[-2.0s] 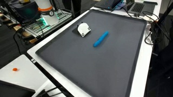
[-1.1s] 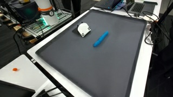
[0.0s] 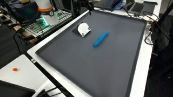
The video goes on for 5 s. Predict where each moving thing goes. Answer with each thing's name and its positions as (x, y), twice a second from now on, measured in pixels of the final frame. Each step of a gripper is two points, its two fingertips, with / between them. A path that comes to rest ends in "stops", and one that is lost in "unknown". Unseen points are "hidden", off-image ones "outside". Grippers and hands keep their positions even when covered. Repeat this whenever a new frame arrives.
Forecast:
white dough scraper: (84, 29) (84, 29) (84, 29) (84, 29) (84, 29) (84, 29) (84, 29) (85, 29) (86, 28) (89, 24) (94, 18)
gripper: (80, 14)/(90, 15) (83, 19)/(91, 21) (80, 21)/(88, 24) (79, 22)/(87, 25) (80, 24)/(86, 27) (80, 25)/(85, 27) (83, 27)/(84, 27) (85, 27)/(86, 27) (86, 26)/(86, 27) (88, 22)/(89, 22) (94, 15)/(95, 15)

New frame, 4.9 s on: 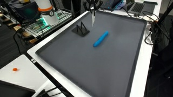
white dough scraper: (94, 18) (99, 18) (104, 19) (104, 19) (104, 19) (105, 20) (107, 23) (108, 27) (109, 28) (109, 29) (108, 30)
gripper: (93, 16)/(94, 16) (98, 16)/(99, 16) (102, 17)/(103, 17) (103, 17)/(103, 17) (103, 17)/(104, 17) (104, 18)/(104, 18) (105, 22)/(106, 21) (107, 26)/(107, 25) (108, 27)/(108, 27) (108, 28)/(108, 28) (108, 29)/(108, 28)

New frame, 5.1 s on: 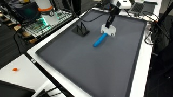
white dough scraper: (108, 30) (107, 31) (106, 30) (105, 30) (106, 28) (108, 27) (107, 28) (106, 30) (106, 32) (105, 33) (105, 33)
gripper: (107, 29)/(108, 29) (107, 29)/(107, 29) (105, 29)/(105, 29) (104, 29)/(105, 28) (105, 27)/(106, 26) (107, 26)/(107, 25) (106, 27)/(106, 27) (105, 29)/(106, 28) (105, 31)/(105, 30) (104, 32)/(104, 31) (104, 32)/(104, 31)

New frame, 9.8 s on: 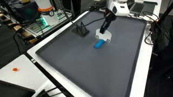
white dough scraper: (104, 36) (103, 36) (102, 37) (101, 36) (101, 36) (102, 35) (103, 35) (103, 36) (103, 37) (102, 38) (101, 40)
gripper: (102, 34)/(103, 34) (101, 35)/(102, 35) (101, 36)/(101, 35) (99, 35)/(100, 34) (99, 34)/(99, 34) (99, 34)/(100, 34) (101, 34)/(101, 33) (103, 34)/(103, 33) (101, 36)/(102, 35) (100, 37)/(101, 37) (99, 38)/(100, 38)

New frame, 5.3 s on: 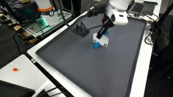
white dough scraper: (101, 40) (99, 40) (97, 39) (97, 39) (98, 39) (97, 38) (97, 37) (98, 30) (97, 24) (94, 23) (90, 25)
gripper: (99, 39)/(99, 38) (98, 39)/(98, 38) (95, 38)/(96, 38) (95, 38)/(96, 37) (96, 37)/(97, 37) (95, 36)/(96, 36) (95, 36)/(96, 35) (96, 28)/(96, 28) (95, 21)/(96, 20) (93, 20)/(94, 20) (89, 23)/(90, 23)

